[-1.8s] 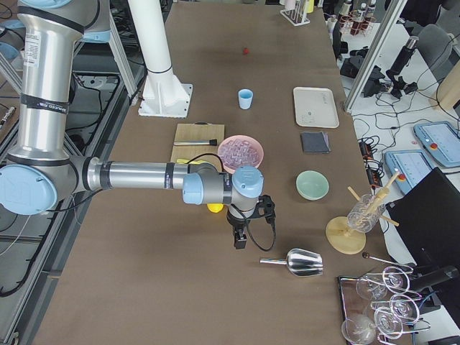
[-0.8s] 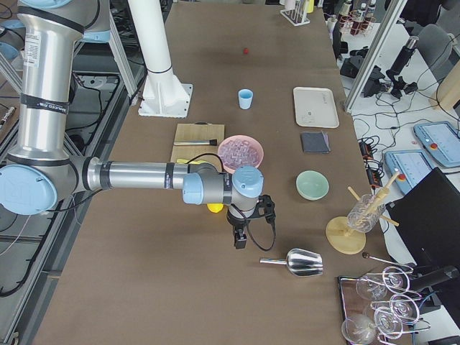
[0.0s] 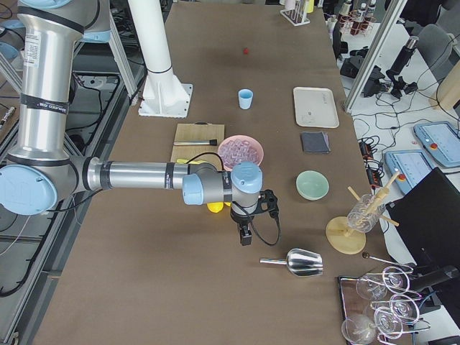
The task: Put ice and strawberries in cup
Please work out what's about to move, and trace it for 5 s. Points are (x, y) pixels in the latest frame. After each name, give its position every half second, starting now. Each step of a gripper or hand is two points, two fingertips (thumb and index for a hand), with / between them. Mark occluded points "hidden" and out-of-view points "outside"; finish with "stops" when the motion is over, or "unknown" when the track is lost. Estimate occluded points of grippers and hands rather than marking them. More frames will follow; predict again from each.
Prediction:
clear ice cube: (239, 155) (239, 155) (239, 155) (239, 155) (239, 155) (239, 155) (239, 155) (240, 154) (241, 151) (244, 148) (247, 132)
robot's left gripper: outside outside/(265, 0) outside/(265, 4) (270, 4)/(264, 8) (269, 6)/(262, 10) stops
robot's right gripper: (238, 218)/(243, 241) (256, 197)/(259, 220) (258, 166)/(258, 185) (251, 148)/(249, 165) (248, 142)/(245, 156) (245, 144)/(242, 157) (243, 146)/(240, 158) (242, 148)/(240, 157) (244, 147)/(243, 153) (246, 146)/(245, 151) (251, 132)/(250, 136)

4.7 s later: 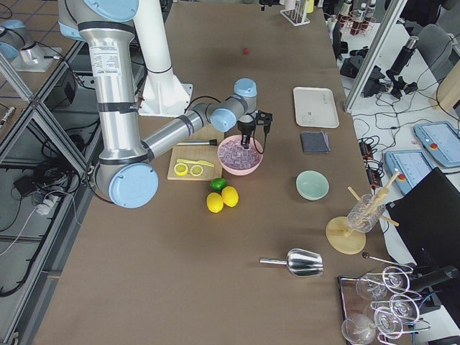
clear ice cube: (245, 146) (248, 122) (251, 98) hidden hidden hidden hidden hidden hidden hidden hidden
robot's right gripper: (247, 144)/(246, 148) (253, 118)/(252, 123) (253, 95)/(253, 99) (252, 85)/(252, 88) (249, 85)/(249, 88) (247, 83)/(247, 93) (252, 101)/(252, 114) (251, 121)/(253, 135) (246, 140)/(248, 156) (246, 146)/(248, 160) (242, 147)/(243, 160)

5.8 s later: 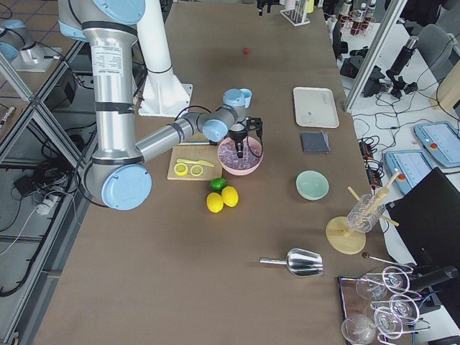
clear ice cube: (240, 157) (244, 137) (249, 116) (250, 103) (248, 95) (247, 90) hidden hidden hidden hidden hidden
robot's left gripper: (267, 13)/(260, 16) (267, 14)/(259, 17) (267, 15)/(259, 18) (266, 16)/(259, 18) (267, 16)/(259, 18) (266, 16)/(259, 18) (267, 16)/(259, 18) (266, 16)/(259, 18) (267, 16)/(260, 19) (270, 17)/(265, 20) (271, 21)/(265, 26)
robot's right gripper: (240, 150)/(240, 157) (245, 140)/(246, 147) (253, 113)/(252, 120) (252, 91)/(251, 97) (253, 84)/(252, 90) (248, 87)/(247, 92) (247, 85)/(245, 93) (245, 83)/(243, 94) (253, 104)/(254, 116) (263, 146)/(268, 162) (252, 194)/(258, 215)

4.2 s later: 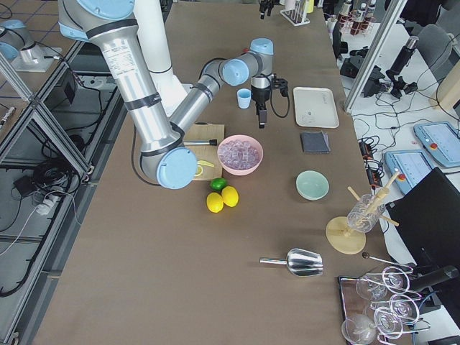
hand on the left: outside outside outside outside outside outside (38, 218)/(36, 224) (59, 218)/(61, 226) outside outside outside
hand on the right: outside outside (105, 73)/(109, 80) (92, 93)/(95, 100) (67, 133)/(67, 139) (64, 173)/(64, 179) (69, 194)/(70, 200) (65, 192)/(64, 197) (64, 195)/(63, 199) (66, 200)/(66, 206) (67, 203)/(67, 209)
robot's left gripper: (267, 16)/(261, 19) (272, 17)/(266, 21) (270, 23)/(264, 28) (271, 27)/(265, 33) (269, 28)/(262, 34) (256, 37)/(250, 42) (251, 44)/(245, 50) (250, 46)/(245, 51) (250, 47)/(245, 52) (249, 48)/(244, 53) (248, 51)/(245, 53)
robot's right gripper: (258, 116)/(261, 128) (262, 162)/(269, 180) (243, 206)/(248, 229) (227, 223)/(229, 248) stops

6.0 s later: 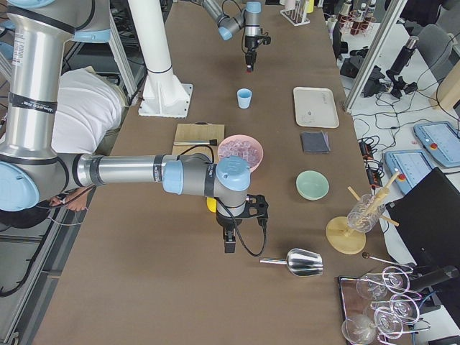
red strawberry: (249, 70) (247, 78) (245, 87) (243, 93) hidden hidden hidden hidden hidden hidden hidden
hand on the left: (61, 201)/(56, 207) (61, 201)/(56, 207) (62, 201)/(57, 207) (62, 200)/(57, 206) (63, 198)/(58, 204) (64, 198)/(58, 203) (64, 198)/(58, 203) (64, 198)/(59, 204) (61, 200)/(58, 208) (55, 202)/(52, 209) (47, 203)/(44, 208)
robot's left gripper: (250, 71)/(248, 72) (245, 82)/(243, 82) (243, 86)/(242, 86) (246, 86)/(243, 88) (246, 83)/(243, 86) (258, 65)/(255, 69) (270, 29)/(265, 33) (271, 2)/(265, 7) outside outside outside

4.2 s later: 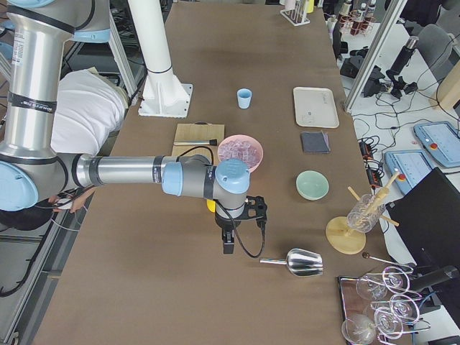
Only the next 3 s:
hand on the left: (60, 201)/(57, 210) (52, 202)/(49, 209) (47, 203)/(44, 208) outside outside outside (64, 116)/(58, 122)
hand on the right: (69, 203)/(71, 212) (69, 205)/(71, 213) (69, 206)/(71, 213) outside outside outside (101, 74)/(107, 79)

